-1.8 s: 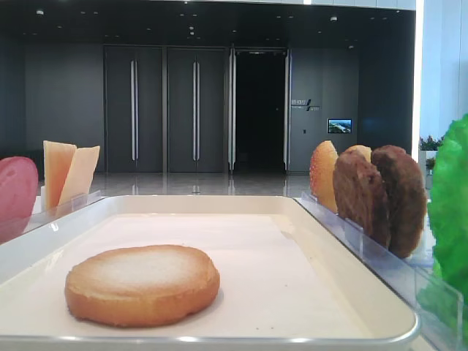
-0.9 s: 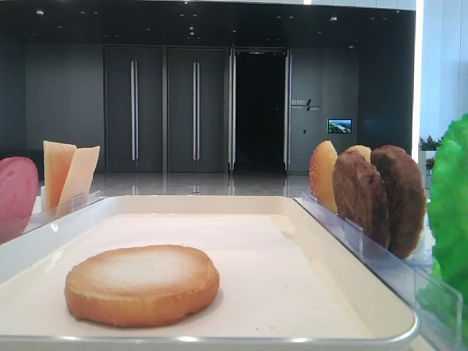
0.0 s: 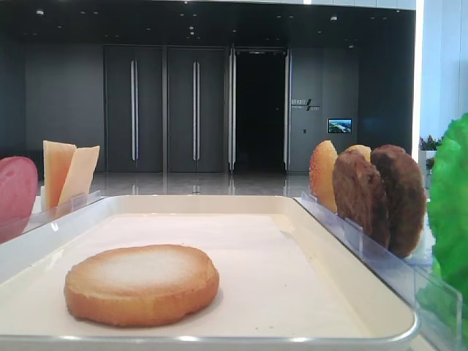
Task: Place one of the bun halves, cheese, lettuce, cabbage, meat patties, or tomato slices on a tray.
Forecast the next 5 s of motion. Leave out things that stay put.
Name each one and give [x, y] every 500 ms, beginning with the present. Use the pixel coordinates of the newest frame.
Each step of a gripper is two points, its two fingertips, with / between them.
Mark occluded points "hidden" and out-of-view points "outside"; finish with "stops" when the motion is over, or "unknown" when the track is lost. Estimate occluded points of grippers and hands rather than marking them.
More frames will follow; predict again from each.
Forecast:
green lettuce leaf: [452, 208] [452, 208] [452, 208] [452, 208] [452, 208] [452, 208] [451, 207] [448, 145] [348, 77] [172, 46] [12, 19]

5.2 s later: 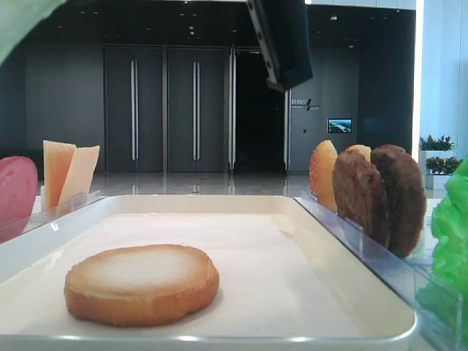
green lettuce leaf: [20, 20] [82, 177] [103, 223] [108, 225] [112, 228] [118, 236] [125, 248] [132, 261] [134, 265] stops
black robot gripper: outside [120, 99]/[132, 118] [144, 140]/[155, 155] [148, 147]/[159, 162] [152, 154]/[163, 168] [169, 145]/[188, 164] [198, 121]/[234, 151] [226, 97]/[279, 138] [356, 129]/[417, 137] outside outside

